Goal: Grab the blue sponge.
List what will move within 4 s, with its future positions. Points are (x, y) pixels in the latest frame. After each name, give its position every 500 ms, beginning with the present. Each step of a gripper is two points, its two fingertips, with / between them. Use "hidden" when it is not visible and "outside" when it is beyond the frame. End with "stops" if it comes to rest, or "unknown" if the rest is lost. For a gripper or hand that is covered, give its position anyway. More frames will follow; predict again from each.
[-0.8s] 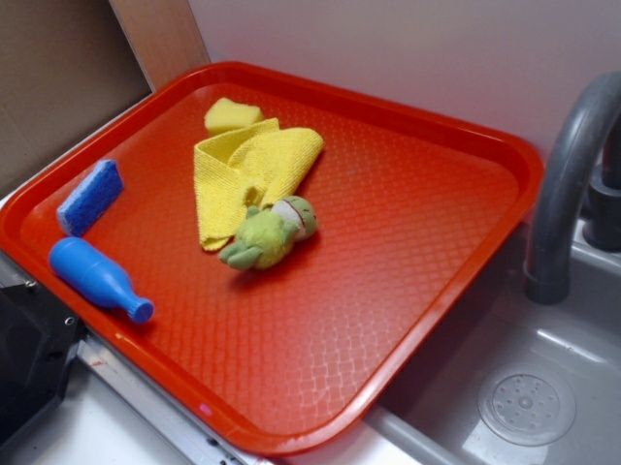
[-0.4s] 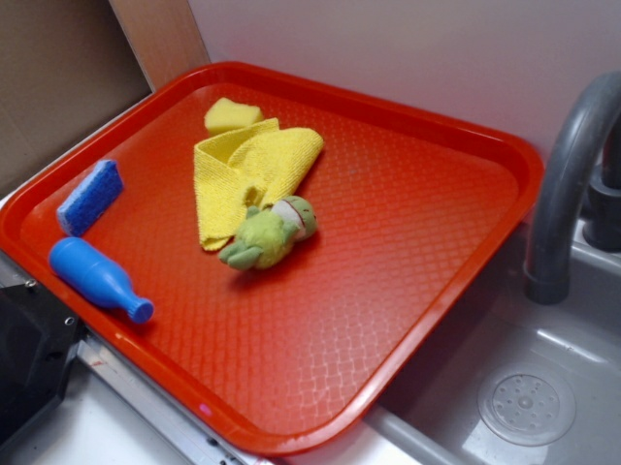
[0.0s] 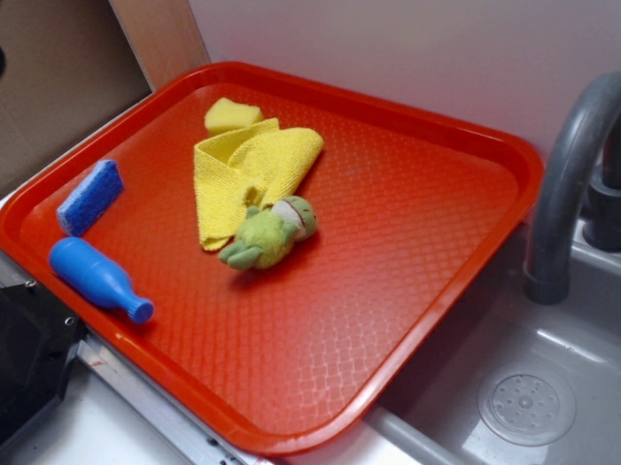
blue sponge: (90, 198) (90, 198) (90, 198) (92, 198) (93, 199) (94, 200) (86, 201) (77, 202) (50, 164)
robot's right gripper: outside (2, 86)/(48, 107) (41, 145)/(88, 169) (79, 188)/(121, 215) (88, 187)/(123, 210) (86, 184)/(117, 204) (86, 185)/(111, 202) (84, 184)/(108, 200) (60, 149)/(84, 164)

